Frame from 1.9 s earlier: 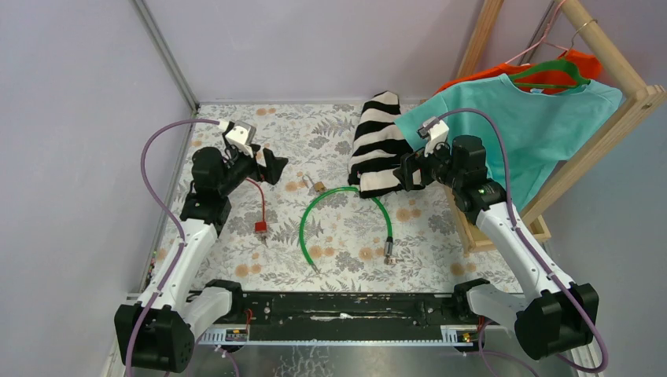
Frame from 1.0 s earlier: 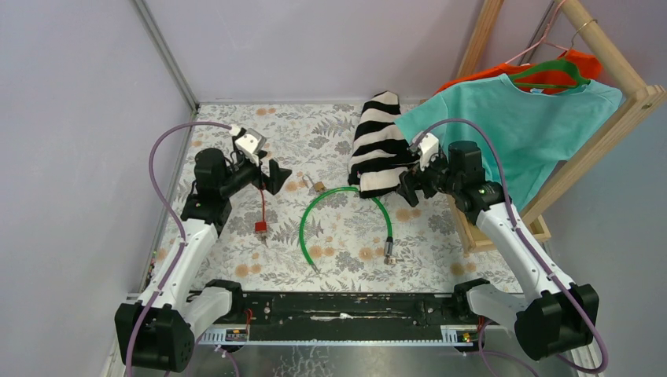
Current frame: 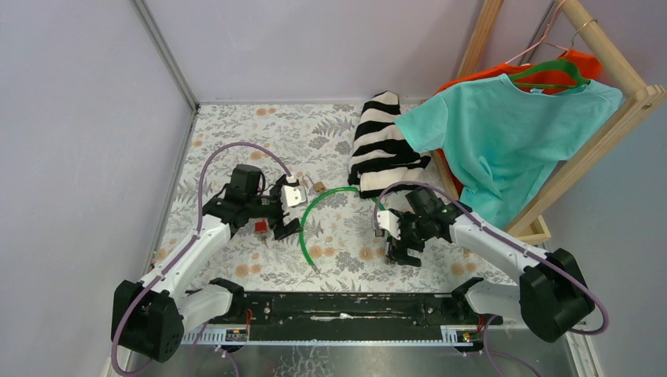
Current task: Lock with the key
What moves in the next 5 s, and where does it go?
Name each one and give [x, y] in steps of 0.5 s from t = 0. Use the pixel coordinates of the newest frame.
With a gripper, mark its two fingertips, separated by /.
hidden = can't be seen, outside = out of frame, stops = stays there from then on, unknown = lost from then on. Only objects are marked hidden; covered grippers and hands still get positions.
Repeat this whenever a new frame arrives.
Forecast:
green cable lock: [346, 223] [344, 222] [344, 222] [344, 222] [344, 222] [340, 218] [340, 218] [344, 219] [346, 223] [336, 243] [334, 243]
small metal keys: [390, 261] hidden [385, 259] [385, 259] [385, 259] hidden hidden [397, 235] [409, 218] hidden hidden
robot's left gripper: [299, 200]/[304, 229] [297, 207]/[302, 235] [305, 226]/[300, 252] [304, 244]/[296, 259] [305, 252]/[301, 258] [307, 255]/[306, 256] [313, 258]/[313, 259] [326, 263]/[325, 264] [339, 252]/[336, 266] [342, 213]/[342, 238] [329, 172]/[336, 195]
robot's right gripper: [398, 263]/[397, 235] [394, 262]/[386, 236] [388, 257]/[383, 235] [386, 255]/[384, 232] [386, 256]/[385, 233] [383, 255]/[381, 232] [373, 237]/[381, 219] [380, 231]/[388, 221] [388, 208]/[391, 204] [378, 197]/[380, 192] [365, 190]/[365, 185]

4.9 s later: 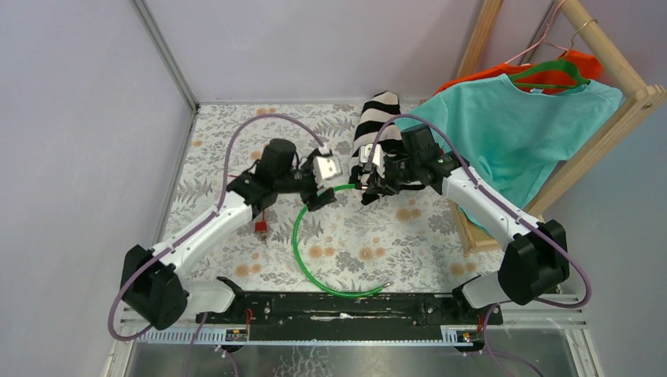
green cable lock: [333, 243] [338, 247] [339, 249] [339, 249] [337, 247] [346, 218] [349, 211] [347, 215] [349, 218] [352, 224] [347, 228]
small metal keys: hidden hidden hidden hidden [360, 180] [332, 151] [322, 148] [321, 154] [323, 159] [331, 165] [347, 173]
robot's left gripper: [331, 176]/[338, 200] [341, 183]/[345, 200] [347, 192]/[349, 201] [351, 192]/[352, 197] [343, 189]/[344, 192] [318, 160]/[321, 161] [312, 181]/[315, 182] [314, 178]/[317, 179] [315, 179]/[319, 181] [321, 184]/[324, 186] [337, 191]/[339, 194]
robot's right gripper: [366, 190]/[367, 184] [359, 191]/[358, 186] [357, 193]/[356, 187] [356, 192]/[355, 186] [356, 194]/[358, 173] [366, 185]/[379, 168] [383, 214]/[400, 204] [389, 212]/[402, 206] [394, 206]/[395, 206] [386, 203]/[387, 202] [366, 200]/[367, 200]

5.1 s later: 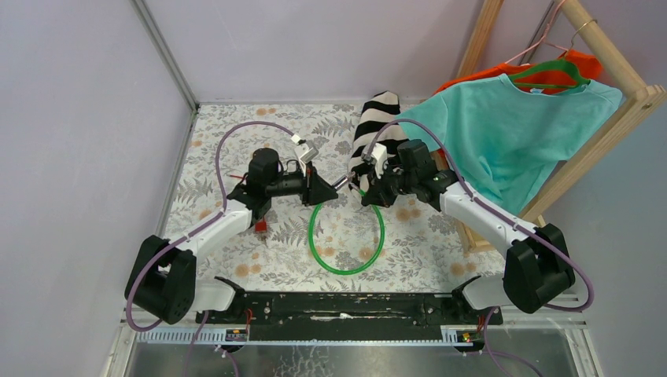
robot's right gripper: [363, 199]/[363, 199] [356, 200]/[356, 200] [354, 202]/[355, 202] [354, 200]/[355, 200] [350, 193]/[351, 193] [350, 192]/[350, 191] [353, 198]/[353, 197] [354, 203]/[354, 202] [351, 199]/[352, 198] [351, 196]/[352, 194] [349, 193]/[349, 190]

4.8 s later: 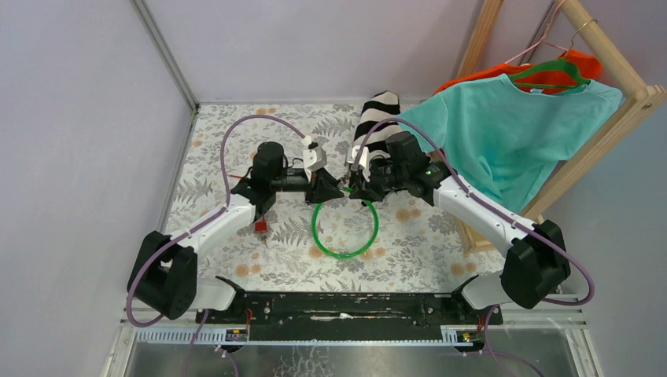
small metal keys: [348, 177] [350, 190] [351, 194] [351, 194] [350, 194] [349, 194] [348, 194] [347, 194] [347, 194] [347, 193] [352, 189]
robot's left gripper: [345, 187]/[346, 193] [348, 195]/[348, 202] stops
robot's right gripper: [349, 195]/[350, 192] [353, 200]/[353, 197] [353, 209]/[353, 198] [360, 218]/[363, 196] [350, 200]/[354, 185] [348, 197]/[350, 191] [348, 193]/[349, 192] [348, 193]/[348, 193] [348, 193]/[348, 193] [350, 192]/[350, 192] [356, 190]/[356, 190]

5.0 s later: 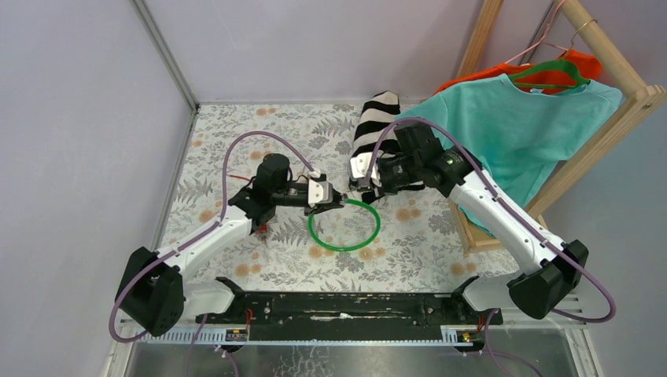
green cable lock: [344, 223] [341, 221] [351, 208] [362, 195] [366, 203] [367, 210] stops
small metal keys: [352, 188] [377, 183] hidden hidden hidden [366, 253] stops
robot's left gripper: [346, 199]/[346, 207] [337, 194]/[338, 201] [330, 178]/[333, 181] [347, 160]/[350, 161] [346, 173]/[349, 173] [336, 180]/[345, 184] [308, 163]/[326, 172] [303, 171]/[320, 177] [307, 175]/[319, 180] [308, 178]/[315, 181] [310, 179]/[315, 186]
robot's right gripper: [358, 187]/[358, 187] [385, 182]/[385, 182] [396, 239]/[396, 239] [385, 247]/[385, 247] [374, 249]/[374, 249] [373, 255]/[375, 240] [376, 243]/[381, 221] [378, 238]/[384, 216] [378, 240]/[384, 217] [377, 237]/[385, 210] [361, 206]/[374, 179]

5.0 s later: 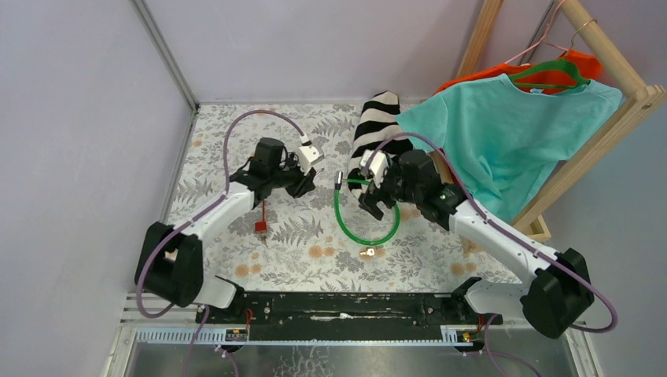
brass padlock: hidden [322, 195] [327, 206] [328, 208] [329, 209] [337, 216] [342, 208] [346, 204] stops
robot's left gripper: [311, 179]/[316, 186] [323, 195]/[323, 205] [328, 203]/[327, 213] [330, 205]/[329, 215] [330, 207]/[329, 216] [332, 195]/[330, 221] [340, 203]/[339, 218] [345, 208]/[345, 213] stops
robot's right gripper: [360, 204]/[373, 177] [349, 201]/[352, 183] [345, 210]/[344, 197] [342, 212]/[342, 207] [343, 207]/[343, 207] [351, 214]/[351, 214] [358, 205]/[358, 205] stops

